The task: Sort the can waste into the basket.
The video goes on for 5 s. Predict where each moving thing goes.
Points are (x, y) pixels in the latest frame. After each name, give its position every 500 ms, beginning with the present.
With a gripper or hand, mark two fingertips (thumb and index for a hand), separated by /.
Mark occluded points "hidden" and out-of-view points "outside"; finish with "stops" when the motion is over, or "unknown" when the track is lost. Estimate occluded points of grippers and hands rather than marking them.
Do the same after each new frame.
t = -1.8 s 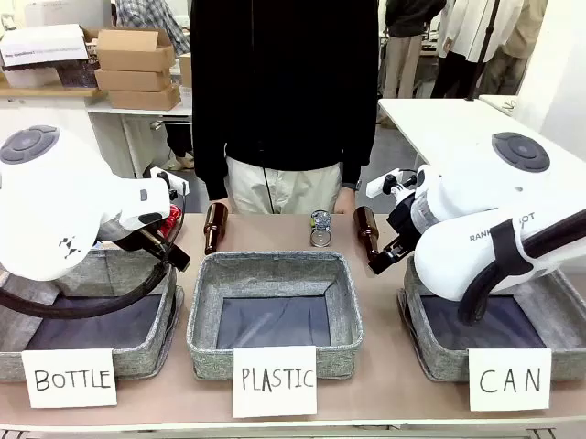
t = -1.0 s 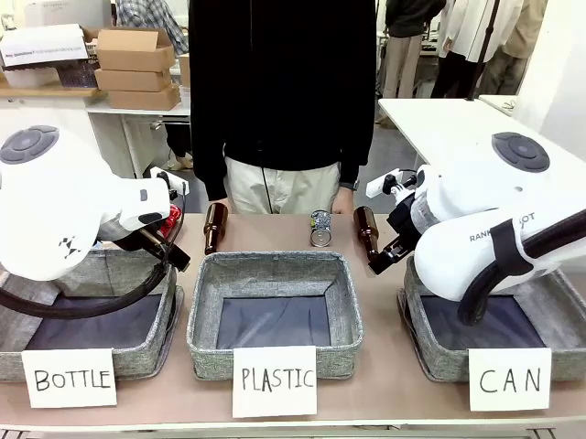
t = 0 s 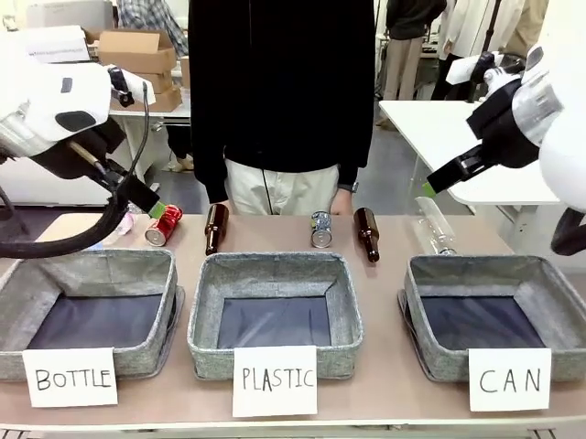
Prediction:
brown glass bottle: (366, 231) (366, 231) (366, 231) (366, 231) (360, 209) (311, 105) (290, 64) (289, 54) (279, 51) (183, 104) (101, 275)
hand on the left: (230, 217)/(222, 227) (229, 216)/(222, 226) (229, 216)/(222, 226) (229, 216)/(222, 226) (226, 215)/(219, 225) (225, 215)/(218, 225) (227, 216)/(219, 226) (260, 173)/(253, 186) (278, 85)/(285, 98) (201, 104)/(183, 116) (115, 279)/(79, 275)
hand on the right: (331, 215)/(339, 223) (331, 214)/(338, 222) (330, 210)/(336, 217) (364, 203)/(385, 215) (352, 199)/(371, 210) (321, 99)/(308, 130) (300, 56)/(291, 86) (299, 48)/(289, 77) (291, 41)/(290, 67) (317, 174)/(322, 184) (329, 210)/(334, 215)
robot's left gripper: (156, 210)/(121, 186) (161, 192)/(128, 184) (71, 126)/(72, 168) (47, 99)/(63, 153) (50, 104)/(62, 157) (147, 157)/(121, 179) (147, 153)/(120, 176) outside outside outside outside
robot's right gripper: (463, 172)/(424, 188) (458, 192)/(420, 193) (513, 198)/(508, 154) (526, 177)/(536, 120) (527, 183)/(536, 127) stops

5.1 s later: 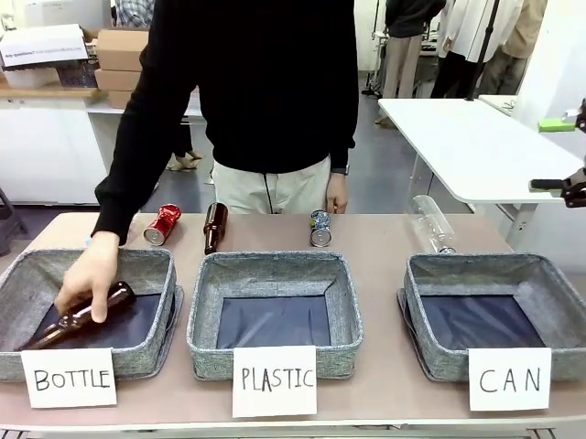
brown glass bottle: (86, 315) (93, 318) (100, 322) (107, 326) stops
large clear plastic bottle: (434, 228) (434, 228) (434, 228) (434, 228) (434, 228) (434, 228) (382, 156) (331, 85) (286, 42) (274, 138) (278, 314)
red can: (163, 225) (163, 225) (163, 225) (163, 225) (163, 225) (163, 225) (163, 225) (163, 224) (163, 223) (157, 214) (132, 187)
hand on the left: (99, 320)/(60, 312) (136, 285)/(107, 283) (173, 251)/(154, 254) (210, 216)/(201, 225) (219, 215)/(211, 225) (228, 214)/(220, 225) (229, 214)/(220, 225) (229, 214)/(220, 225) (229, 214)/(220, 225) (225, 213)/(217, 224) (225, 210)/(217, 221)
hand on the right: (330, 210)/(335, 216) (325, 210)/(331, 216) (320, 210)/(326, 216) (316, 209)/(321, 217) (319, 209)/(325, 215) (322, 208)/(328, 214) (318, 139)/(317, 153) (314, 71)/(306, 93) (310, 32)/(291, 59) (299, 125)/(271, 154) (279, 283)/(291, 319)
robot's left gripper: outside outside (12, 115)/outside (143, 195)/(112, 208) (145, 192)/(113, 205) (170, 209)/(137, 218) (179, 223)/(147, 227) (169, 229)/(164, 230) (173, 230)/(162, 231) (170, 224)/(163, 225) (156, 200)/(148, 202)

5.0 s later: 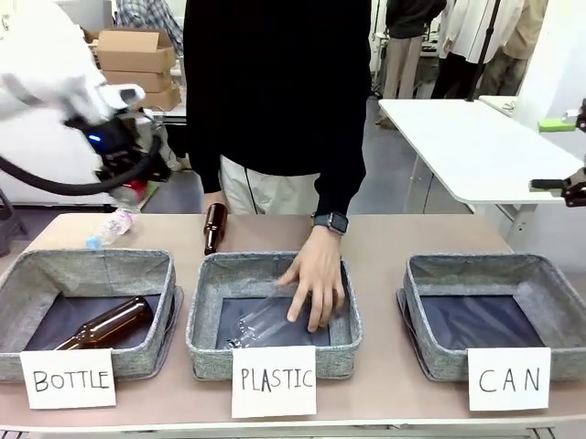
brown glass bottle: (215, 226) (215, 226) (215, 226) (215, 226) (215, 226) (215, 226) (215, 226) (215, 226) hidden hidden (257, 35)
red can: (132, 187) (73, 209) (146, 196) (354, 199) (467, 286) (484, 308) (500, 329) (512, 342) stops
hand on the left: (225, 210)/(217, 221) (223, 213)/(215, 224) (216, 218)/(208, 227) (208, 218)/(200, 227) (207, 218)/(199, 227) (216, 222)/(200, 229) (225, 225)/(201, 230) (230, 229)/(201, 231) outside outside (271, 39)/(249, 18)
hand on the right: (279, 283)/(291, 319) (314, 174)/(324, 189) (327, 211)/(332, 219) (311, 211)/(318, 219) outside outside outside outside outside (325, 209)/(331, 218) (325, 210)/(331, 218)
robot's left gripper: (156, 200)/(148, 202) (88, 232)/(81, 233) (144, 216)/(137, 216) (360, 212)/(356, 207) (474, 309)/(469, 300) (482, 301)/(469, 280) (483, 309)/(468, 285) (486, 308)/(464, 274) (407, 250)/(384, 228) (222, 125)/(193, 135) (51, 118)/(44, 161)
robot's right gripper: (529, 184)/(536, 128) (529, 184)/(536, 128) (572, 170)/(580, 112) outside outside outside outside outside outside (553, 167)/(533, 117) (455, 149)/(432, 95)

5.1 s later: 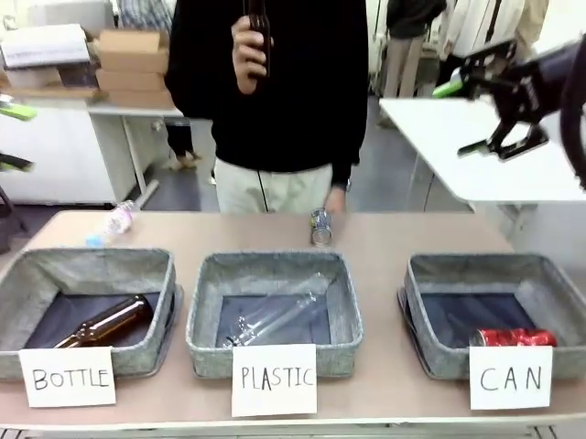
brown glass bottle: (257, 37) (219, 52) (60, 284) (68, 320) (75, 319) stops
small plastic bottle with blue cap: (114, 226) (114, 226) (114, 226) (114, 226) (114, 226) (114, 226) (114, 226) (114, 226) (115, 226) (138, 202) (217, 85)
black and silver patterned can: (320, 229) (320, 229) (320, 229) (320, 229) (320, 229) (320, 229) (320, 229) (320, 229) (319, 228) (318, 225) (322, 217)
hand on the left: (272, 41)/(250, 20) (239, 64)/(210, 48) (83, 283)/(33, 286) (81, 317)/(39, 321) (207, 160)/(199, 174) (219, 216)/(210, 226) (209, 217)/(200, 225) (189, 211)/(177, 215) (131, 209)/(105, 210) (156, 205)/(122, 199) (234, 90)/(204, 75)
robot's left gripper: (34, 119)/(34, 164) (60, 117)/(53, 159) stops
robot's right gripper: (456, 151)/(433, 97) (454, 149)/(431, 93) (455, 149)/(431, 94) (389, 180)/(345, 156) (356, 227)/(315, 217) (357, 221)/(319, 208) (338, 238)/(305, 229) (330, 242)/(298, 235) (321, 243)/(311, 241) (326, 244)/(311, 241) (325, 242)/(312, 239)

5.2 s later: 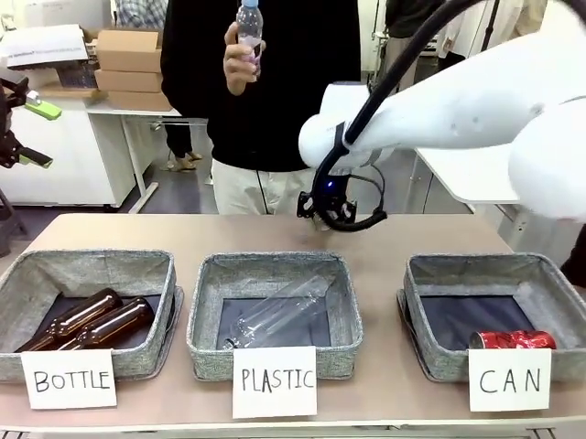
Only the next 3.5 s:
small plastic bottle with blue cap: (249, 38) (249, 38) (239, 120) (223, 270) (224, 318) stops
black and silver patterned can: (323, 213) (434, 199) (466, 240) (460, 275) (454, 320) (459, 326) stops
hand on the left: (265, 44)/(237, 26) (265, 43)/(237, 26) (256, 115)/(225, 111) (244, 249)/(210, 270) (240, 229)/(220, 249) (222, 163)/(217, 176) (217, 216)/(208, 226) (217, 217)/(208, 227)
robot's right gripper: (329, 234)/(315, 231) (428, 226)/(410, 223) (477, 278)/(462, 275) (489, 279)/(456, 270) (488, 280)/(454, 271) (488, 280)/(453, 270) (441, 199)/(428, 153) (432, 182)/(427, 130)

